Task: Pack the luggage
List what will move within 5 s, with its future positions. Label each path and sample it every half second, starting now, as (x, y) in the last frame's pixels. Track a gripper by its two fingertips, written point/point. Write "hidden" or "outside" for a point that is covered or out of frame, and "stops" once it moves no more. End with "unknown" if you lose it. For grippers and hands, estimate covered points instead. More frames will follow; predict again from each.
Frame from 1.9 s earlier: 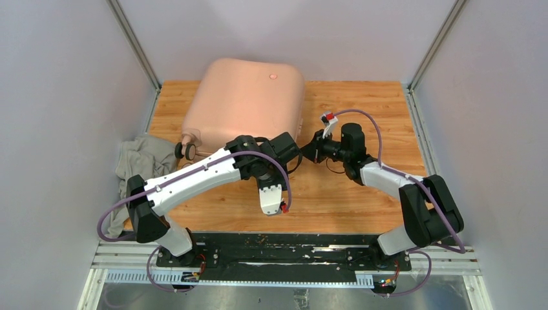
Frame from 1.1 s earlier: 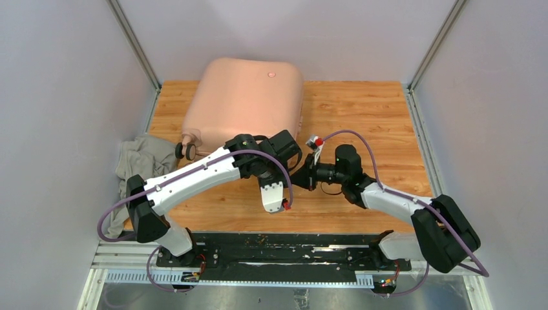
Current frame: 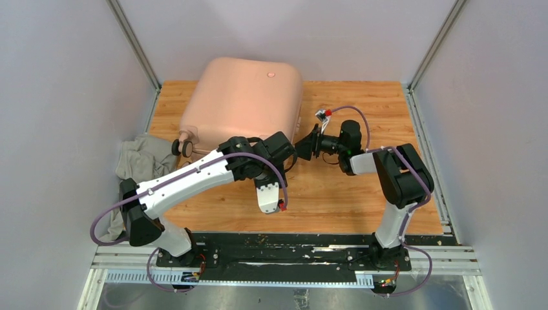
robot's left gripper: (276, 159)/(265, 163) (274, 157)/(263, 160) (273, 155)/(262, 159) (272, 157)/(261, 161) (270, 161)/(259, 164) (283, 155)/(272, 159) (283, 154)/(272, 159) (279, 153)/(269, 158) (278, 148)/(267, 153) (277, 145)/(267, 150) (276, 144)/(266, 149)
robot's right gripper: (289, 151)/(293, 146) (288, 147)/(288, 146) (288, 145)/(288, 145) (289, 147)/(289, 147) (285, 157)/(285, 157) (271, 187)/(271, 187) (301, 161)/(308, 156) (288, 154)/(295, 148) (288, 150)/(289, 145) stops

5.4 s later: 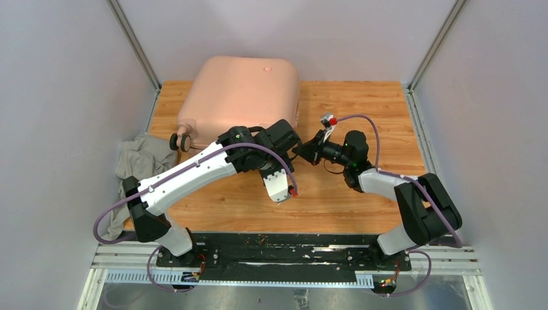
robot's right gripper: (292, 149)/(292, 149) (287, 155)/(287, 155) (286, 168)/(286, 168) (292, 152)/(299, 144) (287, 151)/(291, 145) (288, 148)/(289, 146) (288, 148)/(288, 148) (287, 148)/(287, 148) (284, 154)/(284, 154) (288, 161)/(290, 157) (297, 152)/(302, 147)

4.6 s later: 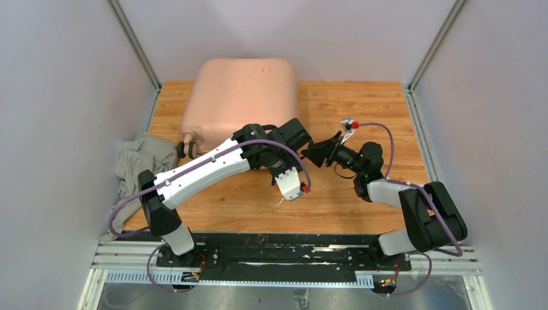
robot's left gripper: (286, 146)/(276, 153) (284, 146)/(274, 152) (283, 147)/(273, 153) (283, 146)/(273, 152) (282, 144)/(271, 150) (282, 143)/(272, 149) (282, 145)/(272, 151) (280, 152)/(270, 159) (247, 125)/(245, 154) (157, 139)/(183, 155) (162, 152)/(187, 161)
robot's right gripper: (301, 151)/(307, 146) (296, 152)/(299, 148) (291, 147)/(292, 143) (289, 154)/(290, 149) (289, 148)/(289, 147) (292, 149)/(292, 149) (291, 152)/(291, 152) (286, 160)/(286, 160) (290, 167)/(290, 167) stops

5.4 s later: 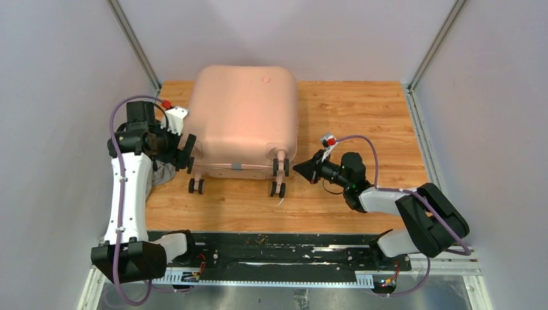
robot's left gripper: (166, 151)/(191, 161) (184, 152)/(206, 163) (172, 168)/(196, 177) (181, 168)/(192, 170) (177, 161)/(189, 162) (179, 162)/(190, 163) (187, 165)/(198, 166) (202, 159)/(212, 159) (200, 164)/(211, 165) (199, 166)/(211, 167) (193, 162)/(205, 162)
robot's right gripper: (293, 167)/(293, 167) (292, 171)/(292, 171) (292, 171)/(292, 171) (292, 171)/(292, 171) (292, 171)/(292, 171) (284, 180)/(284, 180) (281, 178)/(281, 178) (295, 159)/(295, 159) (299, 161)/(299, 161) (296, 170)/(296, 170) (275, 171)/(275, 171)

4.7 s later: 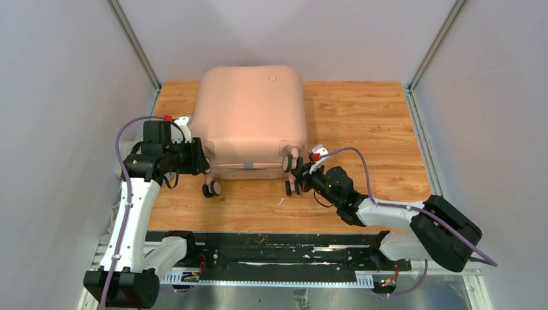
pink hard-shell suitcase: (250, 123) (241, 117) (244, 116) (248, 114) stops
robot's left gripper: (199, 165)/(211, 165) (188, 159)/(200, 159) (220, 161)/(220, 161) (206, 161)/(226, 172) (215, 163)/(233, 174) (214, 152)/(230, 172) (238, 153)/(232, 181) (261, 154)/(242, 174) (255, 160)/(245, 169) (255, 161)/(245, 169) (258, 162)/(249, 171)
robot's right gripper: (291, 170)/(291, 170) (263, 165)/(264, 165) (257, 163)/(258, 162) (279, 153)/(287, 149) (291, 141)/(301, 137) (297, 155)/(308, 151) (297, 147)/(306, 143) (295, 144)/(303, 141) (298, 143)/(305, 140) (297, 141)/(302, 139) (299, 141)/(299, 140)

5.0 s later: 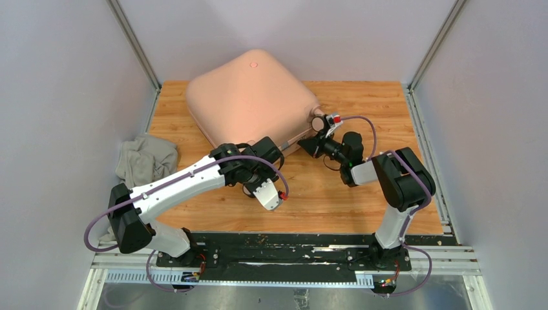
pink hard-shell suitcase: (251, 111) (254, 115) (256, 117) (257, 117) (262, 117) (265, 115) (262, 110) (258, 110) (251, 114) (243, 119) (240, 122)
robot's left gripper: (258, 162)/(249, 171) (256, 169)/(246, 177) (256, 172)/(246, 181) (264, 170)/(255, 179) (279, 162)/(272, 174) (298, 155)/(295, 167) (303, 134)/(303, 147) (299, 140)/(299, 153) (290, 150)/(292, 164) (288, 153)/(290, 166) (286, 150)/(288, 164)
robot's right gripper: (299, 141)/(300, 141) (298, 149)/(299, 149) (289, 161)/(290, 160) (277, 168)/(277, 168) (279, 173)/(279, 173) (292, 172)/(292, 172) (290, 172)/(290, 172) (303, 153)/(311, 148) (305, 128)/(310, 128) (297, 146)/(307, 144) (287, 159)/(291, 151)

